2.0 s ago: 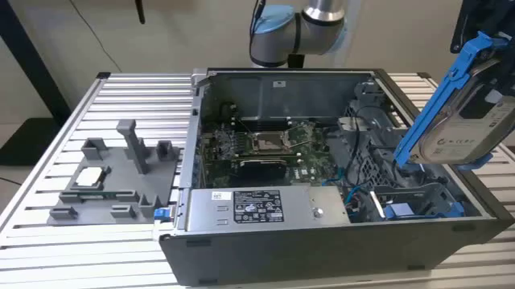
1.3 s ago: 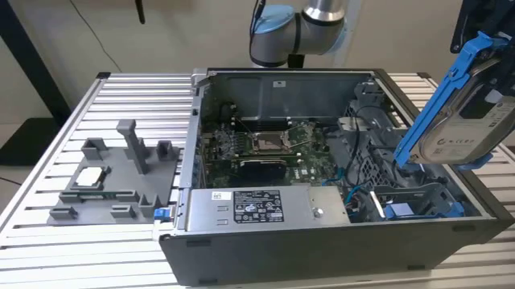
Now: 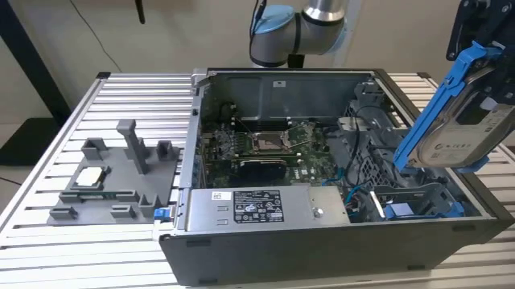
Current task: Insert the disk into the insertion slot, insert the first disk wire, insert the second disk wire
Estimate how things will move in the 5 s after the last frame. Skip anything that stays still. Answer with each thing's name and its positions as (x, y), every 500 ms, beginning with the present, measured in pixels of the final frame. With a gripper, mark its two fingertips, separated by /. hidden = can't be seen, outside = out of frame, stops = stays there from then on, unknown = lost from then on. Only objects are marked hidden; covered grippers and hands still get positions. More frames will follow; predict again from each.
hard disk in blue caddy: (472, 117) (470, 119) (469, 120) (468, 121) (467, 124) (464, 127) (461, 130) (458, 134) (454, 138) (451, 142) (447, 145)
gripper: (451, 109)/(465, 122) (450, 110)/(463, 123) (450, 111)/(463, 124) (449, 112)/(462, 125) (447, 115)/(460, 128) (444, 119)/(457, 132) (442, 122)/(455, 135) (439, 127)/(451, 140) (436, 131)/(448, 145) (433, 135)/(445, 149) (431, 139)/(442, 153)

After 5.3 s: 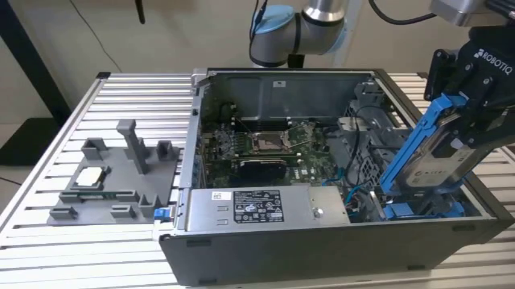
hard disk in blue caddy: (445, 148) (442, 151) (440, 154) (439, 157) (438, 158) (437, 159) (437, 160) (437, 160) (438, 161) (436, 165) (430, 172)
gripper: (429, 142)/(440, 155) (427, 145)/(437, 158) (424, 148)/(435, 161) (424, 150)/(434, 164) (422, 153)/(432, 166) (421, 155)/(430, 169) (420, 156)/(430, 169) (419, 155)/(428, 168) (420, 155)/(430, 168) (420, 159)/(430, 172) (418, 163)/(427, 177)

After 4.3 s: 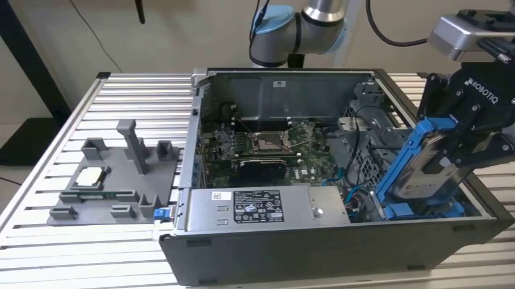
hard disk in blue caddy: (439, 162) (432, 169) (426, 177) (420, 184) (409, 201) stops
gripper: (421, 157)/(430, 171) (419, 162)/(428, 175) (417, 165)/(426, 178) (416, 165)/(426, 179) (417, 160)/(430, 178) (418, 157)/(431, 175) (418, 157)/(431, 175) (418, 157)/(431, 175) (418, 156)/(431, 174) (415, 154)/(428, 172) (410, 149)/(422, 167)

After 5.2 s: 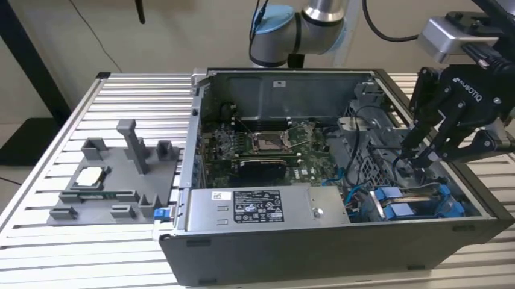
gripper: (409, 146)/(420, 164) (407, 142)/(418, 160) (406, 143)/(417, 161) (405, 143)/(416, 161) (405, 144)/(415, 161) (404, 144)/(415, 162) (404, 144)/(414, 162) (404, 144)/(414, 162) (404, 144)/(414, 162) (404, 145)/(414, 161) (407, 150)/(410, 156)

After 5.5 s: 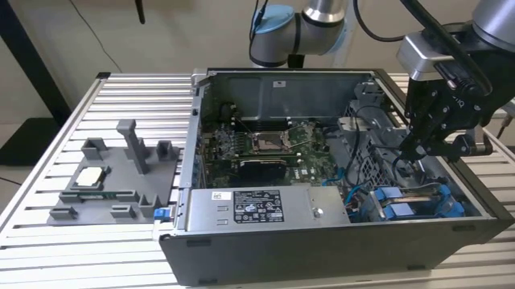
gripper: (407, 151)/(410, 156) (407, 151)/(410, 156) (407, 151)/(410, 156) (408, 152)/(411, 158) (409, 155)/(412, 161) (410, 156)/(413, 161) (410, 156)/(413, 161) (410, 156)/(413, 161) (411, 159)/(415, 164) (414, 162)/(417, 168) (414, 164)/(418, 169)

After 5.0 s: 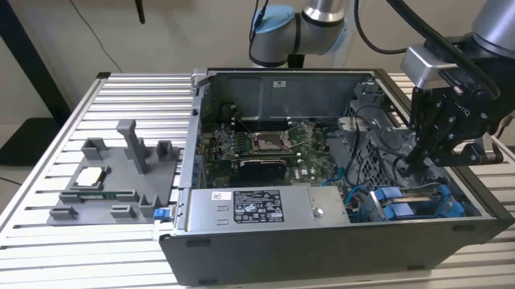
black disk wire: (394, 153) (395, 154) (395, 155) (396, 155) (397, 156) (398, 156) (398, 156) (399, 156) (401, 156) stops
gripper: (414, 164)/(418, 169) (415, 165)/(418, 170) (415, 168)/(419, 174) (416, 170)/(420, 176) (416, 171)/(420, 176) (417, 171)/(420, 177) (418, 172)/(421, 177) (420, 172)/(423, 177) stops

